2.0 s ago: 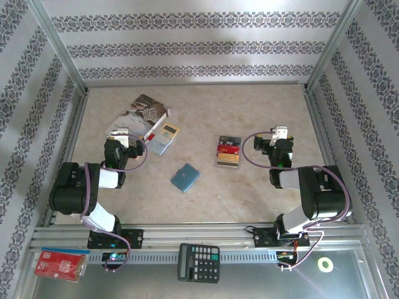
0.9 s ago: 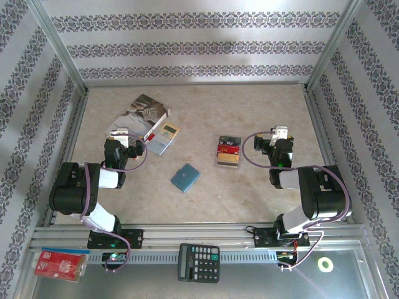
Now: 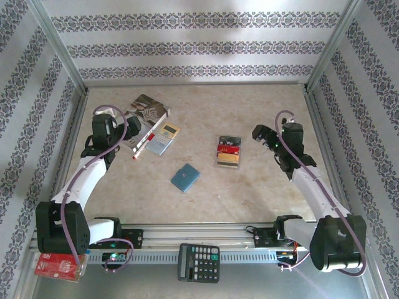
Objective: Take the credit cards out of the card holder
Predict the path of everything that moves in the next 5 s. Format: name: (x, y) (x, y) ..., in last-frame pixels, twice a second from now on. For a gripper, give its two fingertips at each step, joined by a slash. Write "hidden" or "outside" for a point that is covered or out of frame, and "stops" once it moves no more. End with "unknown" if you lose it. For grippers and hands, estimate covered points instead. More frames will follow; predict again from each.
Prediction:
blue card holder: (185, 178) (185, 178) (185, 178) (185, 178) (185, 178) (188, 175) (194, 169) (192, 169) (187, 171) stops
clear stand with cards: (228, 152) (228, 151) (226, 147) (221, 135) stops
robot's left gripper: (115, 128)/(135, 120) (142, 136)/(161, 131) (148, 142)/(168, 138) (155, 148)/(172, 145) (155, 160)/(171, 156) (141, 154)/(159, 146) (149, 158)/(165, 149) (153, 158)/(169, 148) (159, 164)/(174, 156) (172, 175)/(183, 169) (176, 176)/(183, 173)
robot's right gripper: (258, 129)/(275, 139) (222, 157)/(238, 167) (214, 153)/(229, 163) (207, 143)/(222, 151) (191, 160)/(208, 159) (186, 166)/(202, 159) (204, 163)/(221, 159) (197, 159)/(209, 159) (189, 172)/(198, 173) (195, 161)/(203, 162) (195, 165)/(199, 166)

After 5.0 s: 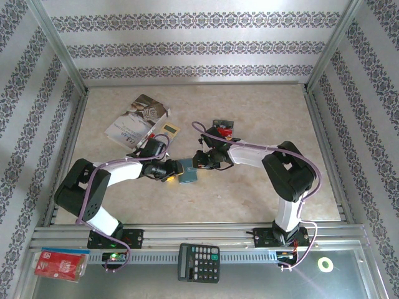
blue card holder: (187, 171) (188, 170) (190, 168) (191, 166) (192, 166) (192, 166) (192, 165) (192, 163) stops
robot's left gripper: (176, 176)/(183, 172) (182, 173)/(187, 169) (186, 169)/(188, 169) (188, 166)/(189, 165) (188, 166)/(189, 166) (188, 166)/(189, 166) (188, 166)/(189, 165) (187, 166)/(188, 165) (166, 151)/(178, 147) (152, 148)/(167, 140) (158, 150)/(174, 142)
robot's right gripper: (195, 166)/(199, 166) (195, 167)/(198, 167) (196, 163)/(201, 164) (193, 160)/(200, 161) (191, 163)/(197, 164) (196, 164)/(200, 165) (205, 165)/(209, 166) (202, 166)/(205, 167) (204, 159)/(204, 159) (196, 152)/(196, 152) (212, 156)/(212, 156)

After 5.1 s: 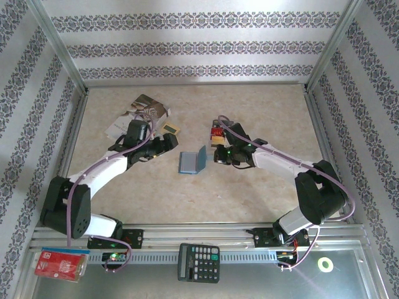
blue card holder: (193, 161) (194, 162) (193, 166) (190, 172) (191, 172) (192, 172) stops
robot's left gripper: (162, 149)/(177, 142) (192, 153)/(199, 151) (187, 166)/(192, 165) (197, 163)/(199, 162) (201, 164)/(201, 164) (202, 164)/(202, 164) (185, 155)/(190, 153) (180, 165)/(186, 163) (180, 169)/(185, 167) (182, 169)/(185, 168) (184, 169)/(187, 168)
robot's right gripper: (216, 158)/(216, 158) (219, 164)/(219, 164) (216, 167)/(216, 167) (213, 160)/(216, 161) (214, 149)/(217, 150) (209, 164)/(209, 164) (207, 170)/(207, 170) stops

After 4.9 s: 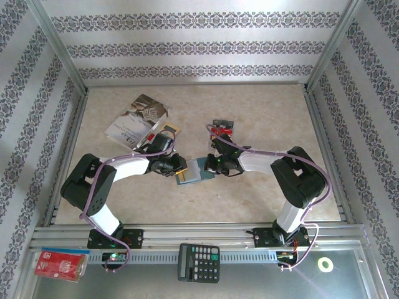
robot's left gripper: (183, 170)/(186, 168) (185, 168)/(187, 167) (185, 168)/(187, 167) (184, 165)/(187, 164) (184, 172)/(187, 170) (185, 171)/(187, 170) (188, 171)/(191, 170) (192, 169)/(194, 168) (198, 169)/(204, 167) (207, 166)/(214, 164) (193, 160)/(201, 156)
robot's right gripper: (206, 169)/(206, 169) (200, 167)/(204, 167) (194, 172)/(200, 172) (197, 174)/(200, 174) (198, 174)/(200, 174) (199, 174)/(200, 174) (199, 174)/(200, 174) (200, 173)/(203, 174) (215, 161)/(219, 162) (219, 156)/(225, 158) (212, 157)/(217, 159)

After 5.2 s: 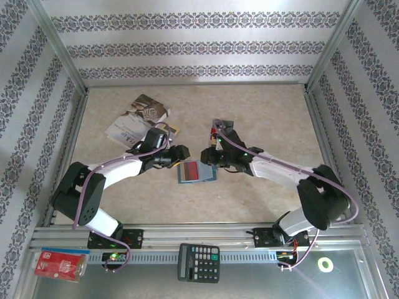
robot's left gripper: (183, 160)/(190, 155) (182, 163)/(187, 160) (182, 165)/(185, 163) (182, 166)/(185, 165) (182, 168)/(184, 167) (182, 168)/(183, 167) (182, 168)/(184, 167) (182, 168)/(184, 167) (182, 167)/(184, 166) (182, 166)/(185, 165) (182, 170)/(184, 169)
robot's right gripper: (202, 157)/(207, 158) (195, 164)/(199, 166) (198, 165)/(200, 166) (198, 167)/(200, 168) (197, 165)/(199, 165) (196, 165)/(198, 166) (196, 166)/(198, 166) (197, 166)/(197, 166) (200, 164)/(202, 165) (196, 165)/(198, 166) (195, 167)/(198, 168)

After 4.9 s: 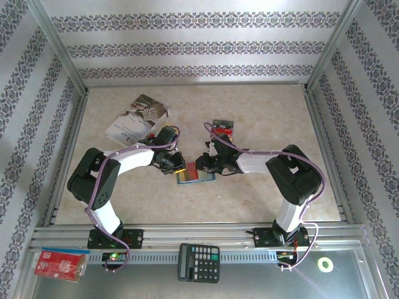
red credit card: (191, 171) (191, 171) (193, 170) (194, 170) (194, 169) (194, 169) (195, 169) (203, 157) (209, 138) (211, 127) (211, 125)
robot's left gripper: (182, 170)/(184, 169) (182, 170)/(184, 169) (181, 170)/(185, 168) (182, 168)/(186, 166) (186, 170)/(188, 169) (186, 170)/(188, 169) (185, 170)/(188, 169) (183, 157)/(192, 154) (195, 138)/(205, 133) (206, 127)/(209, 125) (208, 122)/(208, 122)
robot's right gripper: (195, 167)/(198, 168) (195, 169)/(198, 169) (197, 168)/(198, 168) (200, 167)/(200, 167) (199, 166)/(200, 166) (197, 166)/(199, 167) (198, 166)/(199, 166) (208, 153)/(208, 153) (215, 131)/(215, 131) (217, 124)/(217, 124) (217, 121)/(217, 123)

